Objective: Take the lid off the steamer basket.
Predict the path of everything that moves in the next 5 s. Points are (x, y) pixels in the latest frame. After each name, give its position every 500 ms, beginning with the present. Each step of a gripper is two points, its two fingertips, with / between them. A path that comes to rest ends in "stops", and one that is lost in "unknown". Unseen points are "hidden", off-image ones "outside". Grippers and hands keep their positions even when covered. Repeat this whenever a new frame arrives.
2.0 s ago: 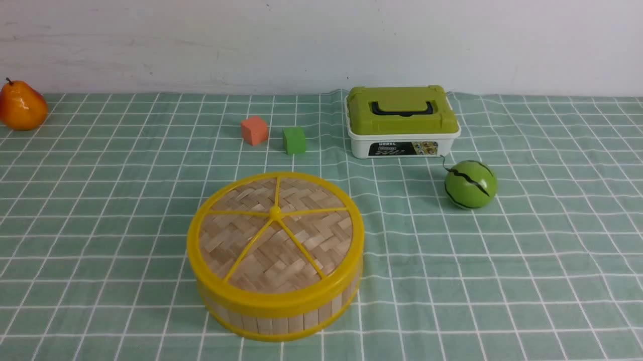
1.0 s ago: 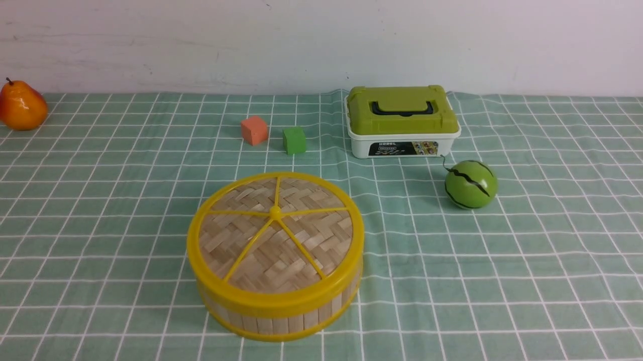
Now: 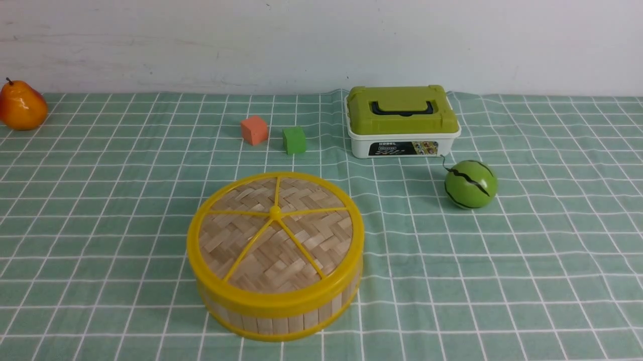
woven steamer lid with yellow rim: (275, 240) (275, 240) (275, 240) (275, 240) (275, 240) (275, 240) (275, 240) (275, 240) (294, 187) (436, 201) (505, 246)
robot's right gripper: outside outside outside outside (398, 156)/(399, 155) (255, 204)/(278, 184) (258, 210)/(278, 194) (264, 219)/(279, 207) (274, 196)/(279, 191) (402, 109)/(409, 104) (482, 219)/(490, 215)

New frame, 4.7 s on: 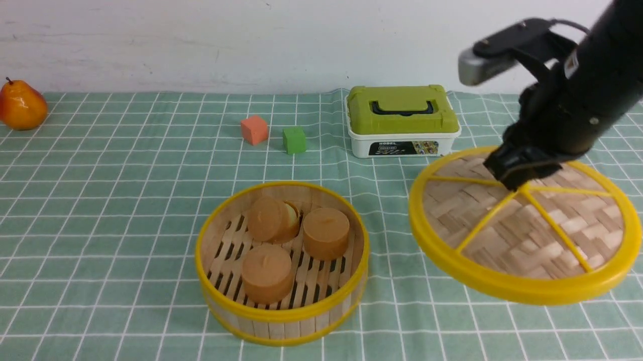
woven steamer lid with yellow rim: (525, 224) (492, 261) (471, 284) stops
robot's right gripper: (495, 170)/(503, 166) (467, 239)/(474, 236) (465, 234)/(492, 222) outside outside outside outside outside stops

